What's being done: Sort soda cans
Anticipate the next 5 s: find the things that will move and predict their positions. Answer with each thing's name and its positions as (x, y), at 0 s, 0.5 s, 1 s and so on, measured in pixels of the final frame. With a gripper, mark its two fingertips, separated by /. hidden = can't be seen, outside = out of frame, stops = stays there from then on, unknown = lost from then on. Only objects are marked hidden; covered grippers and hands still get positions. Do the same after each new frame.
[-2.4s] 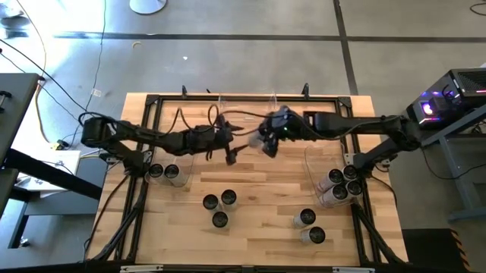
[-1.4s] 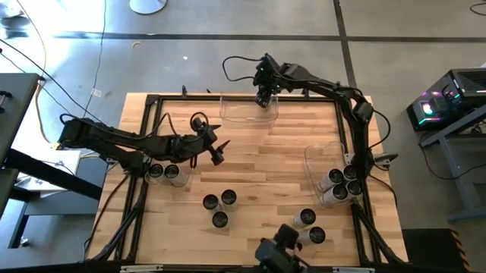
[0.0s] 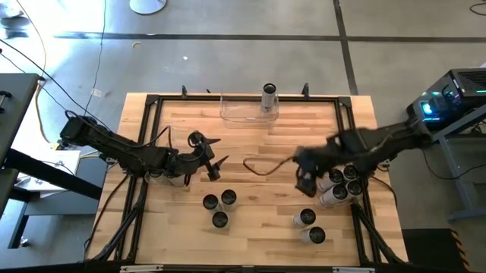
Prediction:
silver can with black top: (305, 218) hidden hidden (282, 202) (267, 135) (259, 125) (249, 136) (245, 138) (241, 133) (233, 127) (232, 127)
robot's left gripper: (221, 140)/(228, 155) (220, 140)/(228, 155) (220, 140)/(227, 155) (220, 140)/(227, 155) (220, 140)/(228, 155) (225, 132)/(233, 147) (246, 130)/(249, 148) (249, 136)/(250, 149) (237, 126)/(243, 137) (231, 123)/(238, 134) (232, 124)/(239, 135)
robot's right gripper: (296, 188)/(301, 174) (300, 214)/(313, 204) (300, 222)/(312, 210) (293, 216)/(300, 205) (269, 142)/(271, 128) (268, 113)/(269, 100) (259, 145)/(256, 131) (255, 148)/(251, 133) (256, 137)/(258, 118) (242, 138)/(247, 122) (233, 131)/(239, 113)

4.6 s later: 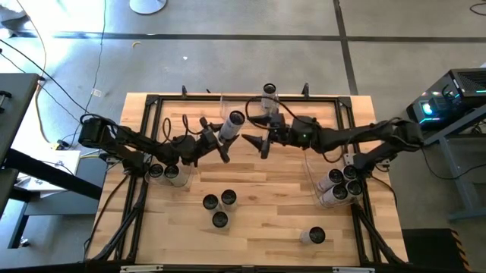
silver can with black top: (232, 126) (232, 127) (231, 127) (254, 99) (270, 96) (270, 103) (270, 109) stops
robot's left gripper: (232, 124)/(239, 134) (232, 124)/(239, 135) (232, 124)/(239, 135) (225, 117)/(237, 132) (225, 119)/(237, 135) (225, 120)/(237, 136) (226, 122)/(237, 138) (222, 130)/(232, 150) (207, 154)/(214, 177) (205, 175)/(202, 199) (207, 198)/(199, 219)
robot's right gripper: (242, 135)/(247, 120) (232, 130)/(238, 113) (230, 127)/(234, 113) (250, 99)/(258, 89) (267, 93)/(275, 86) (265, 104)/(272, 97) (266, 107)/(275, 98) (270, 104)/(279, 93) (253, 173)/(252, 157) (247, 196)/(244, 179) (260, 191)/(260, 173)

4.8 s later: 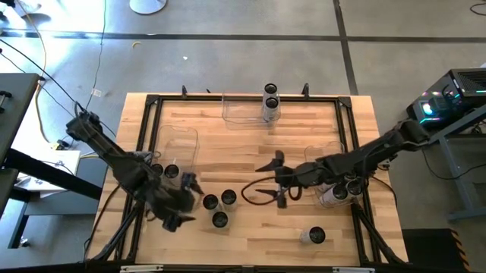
silver can with black top: (213, 205) (213, 205) (213, 205) (221, 173) (232, 135) (248, 108) (254, 100) (256, 103) stops
robot's left gripper: (205, 194)/(197, 217) (212, 192)/(206, 214) (215, 191)/(213, 209) (207, 173)/(209, 186) (230, 114)/(235, 127) (247, 85)/(253, 94) (252, 88)/(258, 97) (255, 90)/(262, 100) (256, 91)/(262, 101) (255, 86)/(262, 97) (255, 85)/(262, 97)
robot's right gripper: (255, 190)/(255, 172) (262, 193)/(262, 175) (262, 193)/(262, 175) (273, 192)/(275, 172) (277, 193)/(280, 174) stops

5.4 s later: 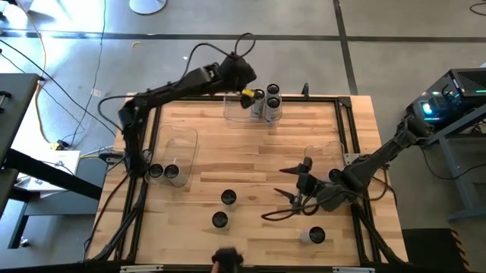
silver can with black top: (221, 221) (221, 221) (221, 221) (221, 221) (221, 221) (221, 221) (221, 221) (221, 221) (221, 221) (229, 187) (239, 144)
robot's left gripper: (248, 75)/(255, 90) (232, 97)/(238, 113) (208, 138)/(211, 157) (201, 159)/(207, 179) (207, 194)/(203, 213) (209, 222)/(204, 241) (220, 211)/(217, 230) (222, 211)/(219, 231) (225, 213)/(223, 232) (217, 222)/(213, 238) (237, 137)/(236, 154)
robot's right gripper: (274, 188)/(279, 171) (264, 204)/(266, 185) (256, 190)/(257, 172) (256, 191)/(255, 174) (262, 196)/(260, 178) (275, 195)/(275, 176) (275, 194)/(275, 176) (275, 195)/(275, 177) (275, 195)/(275, 177) (282, 203)/(280, 184) (286, 201)/(286, 182)

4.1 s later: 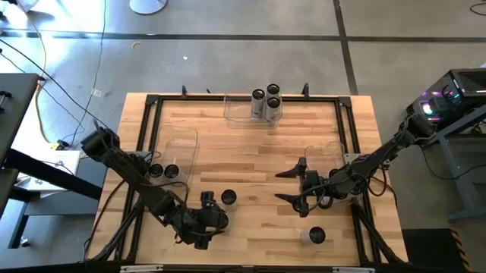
silver can with black top: (221, 221) (231, 178) (240, 135) (249, 102) (254, 105) (259, 109) stops
robot's left gripper: (225, 214)/(223, 231) (217, 218)/(212, 235) (243, 118)/(244, 133) (250, 94)/(255, 104) (259, 97)/(263, 107) (259, 101)/(265, 113) (262, 97)/(267, 110) (252, 113)/(252, 132) (228, 188)/(225, 207) (232, 190)/(230, 209) (234, 187)/(233, 206)
robot's right gripper: (275, 195)/(275, 177) (285, 205)/(283, 186) (286, 201)/(286, 182) (286, 200)/(286, 181) (284, 197)/(285, 179) (284, 196)/(284, 178) (283, 195)/(284, 177) (276, 191)/(278, 174) (267, 196)/(268, 180) stops

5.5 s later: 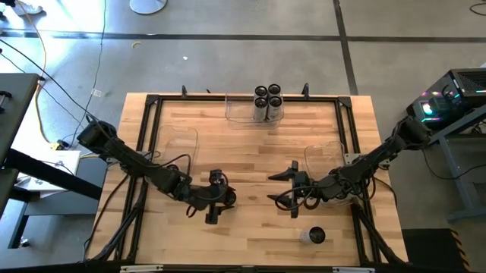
silver can with black top: (229, 200) (207, 162) (182, 146) (174, 148) (178, 154) (179, 160) (177, 162) stops
robot's left gripper: (235, 192)/(234, 206) (222, 162)/(223, 178) (175, 122)/(179, 136) (176, 134)/(179, 147) (182, 144)/(187, 155) (184, 149)/(190, 162) (184, 148)/(189, 163) (192, 139)/(195, 156) (224, 160)/(228, 180) (232, 165)/(239, 184) (232, 161)/(239, 180)
robot's right gripper: (267, 196)/(268, 179) (267, 196)/(268, 179) (267, 196)/(268, 179) (267, 195)/(268, 178) (266, 192)/(267, 176) (266, 192)/(267, 176) (266, 192)/(267, 175) (270, 187)/(272, 169) (295, 213)/(294, 194) (304, 244)/(305, 226) (304, 242)/(305, 224)

